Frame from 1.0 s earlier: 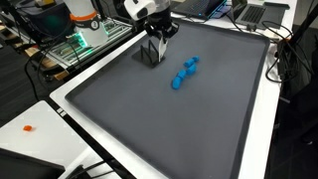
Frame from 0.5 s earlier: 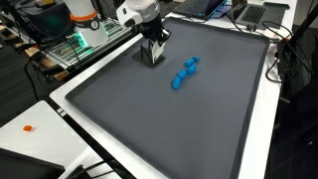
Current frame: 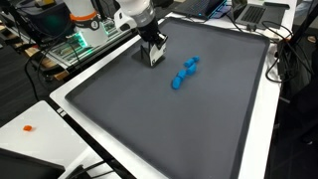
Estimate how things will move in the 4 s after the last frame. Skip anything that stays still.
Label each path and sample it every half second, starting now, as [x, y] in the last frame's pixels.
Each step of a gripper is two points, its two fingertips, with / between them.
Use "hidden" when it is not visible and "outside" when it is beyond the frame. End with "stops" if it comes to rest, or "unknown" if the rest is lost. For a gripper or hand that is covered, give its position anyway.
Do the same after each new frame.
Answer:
gripper: [158, 48]/[159, 48] [157, 50]/[158, 50] [157, 50]/[158, 51] [156, 50]/[158, 51] [151, 47]/[162, 51] [143, 39]/[161, 43] [141, 24]/[164, 24] [153, 14]/[178, 8] [164, 14]/[185, 5]

